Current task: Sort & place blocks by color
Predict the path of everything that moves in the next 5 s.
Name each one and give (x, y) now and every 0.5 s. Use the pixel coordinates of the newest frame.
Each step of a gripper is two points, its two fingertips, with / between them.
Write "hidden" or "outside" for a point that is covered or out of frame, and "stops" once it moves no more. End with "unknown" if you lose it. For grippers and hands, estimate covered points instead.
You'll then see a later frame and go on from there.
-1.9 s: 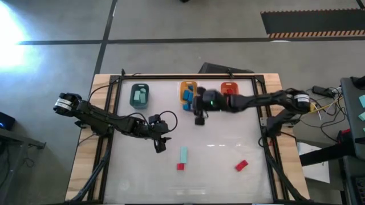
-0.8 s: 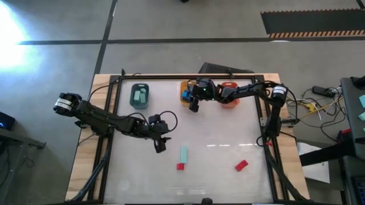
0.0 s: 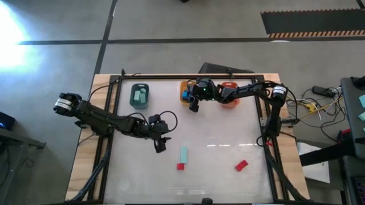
robot's right gripper: (185, 96)/(186, 92) (185, 96)/(186, 92) (185, 95)/(186, 89) (190, 106)/(191, 100) (199, 144)/(199, 139) (238, 161)/(237, 155) (246, 171)/(243, 163) (242, 172)/(239, 164) (239, 170)/(237, 166) (234, 170)/(232, 166) (220, 164)/(219, 159)

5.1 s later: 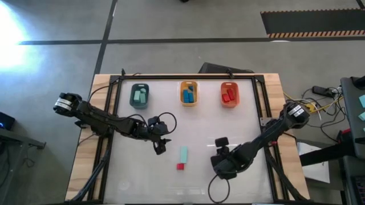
red rectangular block: hidden (213, 137) (224, 102) (229, 95) (229, 93) (228, 91) stops
robot's left gripper: (169, 134)/(171, 140) (169, 134)/(171, 140) (169, 134)/(171, 140) (169, 134)/(171, 140) (169, 134)/(171, 140) (169, 134)/(171, 140) (169, 134)/(171, 140) (169, 134)/(171, 140) (169, 138)/(170, 144) (170, 138)/(172, 144) (176, 143)/(175, 151)
robot's right gripper: (218, 161)/(217, 157) (212, 139)/(211, 134) (214, 99)/(216, 96) (227, 90)/(230, 87) (227, 90)/(230, 87) (227, 90)/(231, 86) (225, 92)/(229, 88) (216, 113)/(218, 108) (208, 143)/(208, 137) (205, 152)/(205, 145) (202, 152)/(201, 146)

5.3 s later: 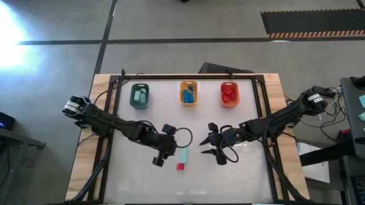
long mint green block: (184, 155) (184, 155) (184, 155) (184, 155) (184, 155) (184, 155) (186, 154) (186, 149) (182, 141) (165, 125) (147, 108)
robot's left gripper: (177, 147)/(175, 154) (182, 151)/(178, 157) (186, 151)/(182, 156) (184, 153)/(178, 157) (186, 153)/(178, 157) (186, 154)/(178, 158) (190, 156)/(182, 161) (188, 152)/(185, 155) (188, 142)/(185, 145) (166, 102)/(166, 105) (137, 92)/(141, 94)
robot's right gripper: (201, 152)/(200, 145) (201, 152)/(200, 145) (203, 153)/(202, 146) (209, 155)/(207, 149) (209, 152)/(208, 145) stops

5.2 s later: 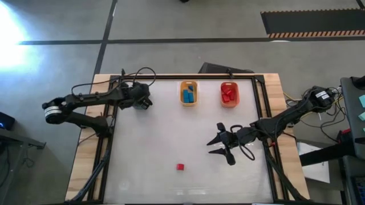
small red cube: (180, 167) (180, 167) (180, 167) (180, 167) (180, 167) hidden hidden hidden hidden (226, 100) hidden
robot's left gripper: (137, 92)/(141, 94) (140, 92)/(146, 96) (156, 108)/(161, 114) (163, 152)/(165, 161) (166, 156)/(168, 165) (166, 155)/(168, 164) (166, 145)/(168, 155) (163, 136)/(165, 146) stops
robot's right gripper: (209, 152)/(207, 145) (208, 151)/(207, 144) (202, 156)/(201, 150) (189, 167)/(188, 161) (181, 171)/(181, 160) (180, 166)/(180, 162) (188, 159)/(188, 154) (209, 121)/(210, 116) (232, 92)/(235, 90) (233, 93)/(236, 90) (225, 95)/(230, 92)

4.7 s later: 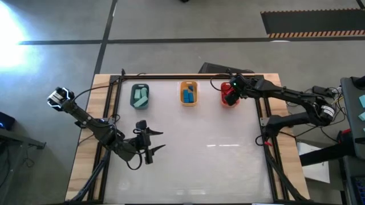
robot's left gripper: (163, 134)/(165, 144) (165, 132)/(165, 141) (155, 120)/(155, 121) (145, 118)/(146, 118) (144, 116)/(144, 117) (145, 117)/(145, 117) (146, 118)/(146, 118) (147, 119)/(147, 119) stops
robot's right gripper: (232, 93)/(237, 89) (214, 102)/(216, 98) (221, 113)/(221, 110) (232, 114)/(232, 113) (232, 116)/(232, 115) stops

